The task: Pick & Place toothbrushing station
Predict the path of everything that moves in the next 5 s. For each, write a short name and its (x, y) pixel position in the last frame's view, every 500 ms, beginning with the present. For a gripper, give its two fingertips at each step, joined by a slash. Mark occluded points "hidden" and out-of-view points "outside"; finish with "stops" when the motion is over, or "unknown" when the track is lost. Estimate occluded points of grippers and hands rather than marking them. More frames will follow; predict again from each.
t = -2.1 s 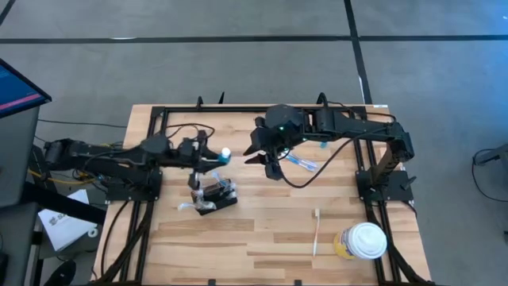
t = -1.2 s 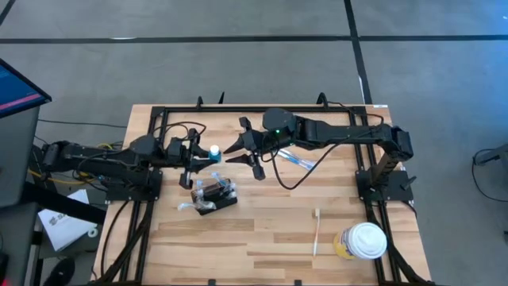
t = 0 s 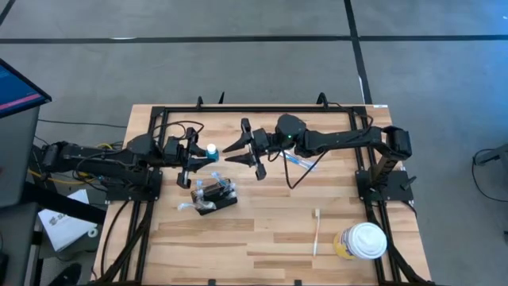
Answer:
teal mouthwash bottle with white cap: (212, 153) (212, 153) (211, 152) (212, 152) (216, 151) (220, 151) (219, 150) (218, 150) (219, 153) (219, 159) (220, 164)
robot's right gripper: (225, 160)/(223, 153) (222, 152)/(221, 145) (218, 153)/(218, 146) (218, 156)/(218, 150) (219, 159)/(218, 152) (218, 157)/(217, 150) (218, 157)/(217, 150) (218, 156)/(218, 154) (218, 158)/(218, 156) (219, 162)/(219, 160) (220, 165)/(220, 163)

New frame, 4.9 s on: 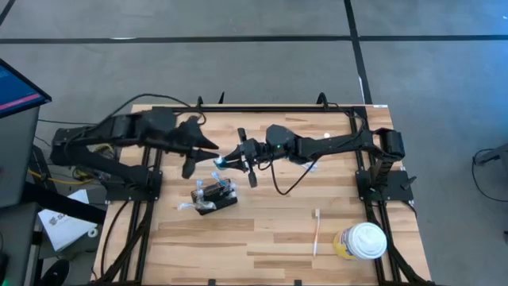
robot's left gripper: (219, 148)/(219, 155) (223, 157)/(224, 163) (217, 157)/(217, 163) (217, 154)/(217, 160) (217, 154)/(217, 160) (217, 159)/(217, 165) (217, 153)/(218, 164) (217, 156)/(218, 166) (217, 159)/(217, 169) (213, 155)/(213, 165) (217, 154)/(217, 169)

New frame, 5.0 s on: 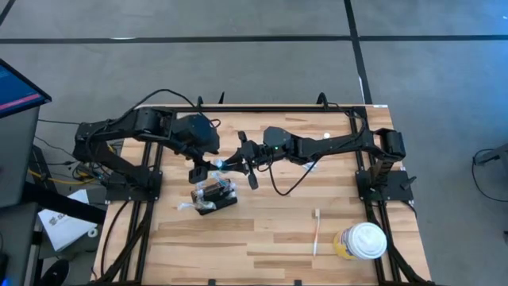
teal mouthwash bottle with white cap: (222, 166) (222, 166) (222, 166) (220, 168) (216, 172) (213, 177) (212, 181) (213, 186) (213, 188) stops
robot's left gripper: (217, 154)/(217, 169) (221, 155)/(222, 169) (222, 160)/(222, 165) (220, 160)/(220, 165) (213, 165)/(213, 169) (211, 173)/(211, 178) (210, 180)/(209, 184) (211, 183)/(211, 188) (209, 185)/(209, 190) stops

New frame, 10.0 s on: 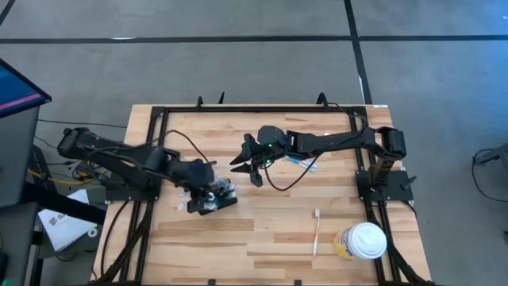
robot's left gripper: (211, 190)/(211, 197) (213, 171)/(214, 178) (214, 150)/(217, 156) (215, 143)/(218, 149) stops
robot's right gripper: (231, 171)/(230, 165) (247, 164)/(247, 158) (284, 150)/(285, 146) (305, 138)/(309, 135) (321, 135)/(325, 133) (325, 137)/(329, 135) (323, 138)/(331, 133) (322, 140)/(330, 136) stops

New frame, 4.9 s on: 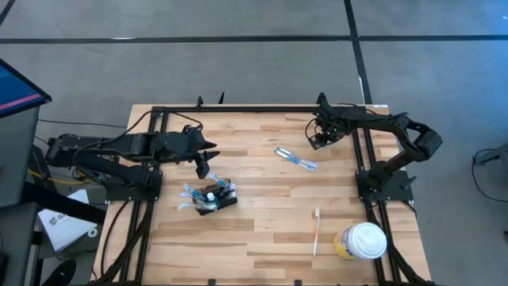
teal mouthwash bottle with white cap: (326, 142) (327, 143) (327, 143) (323, 140) (298, 133) (277, 137) (269, 152) (268, 161) (267, 163) stops
robot's left gripper: (216, 145)/(219, 151) (216, 145)/(219, 151) (217, 145)/(219, 151) (217, 145)/(220, 151) (221, 148)/(223, 155) (228, 146)/(229, 154) (246, 150)/(247, 158) (257, 156)/(257, 164) (260, 161)/(259, 169) stops
robot's right gripper: (320, 142)/(327, 138) (321, 142)/(325, 140) (322, 142)/(324, 141) (317, 140)/(319, 139) (293, 133)/(294, 131) (266, 132)/(267, 129) (259, 153)/(259, 150) (258, 164)/(258, 160) (259, 166)/(258, 163) (256, 166)/(255, 162) (250, 167)/(250, 163)

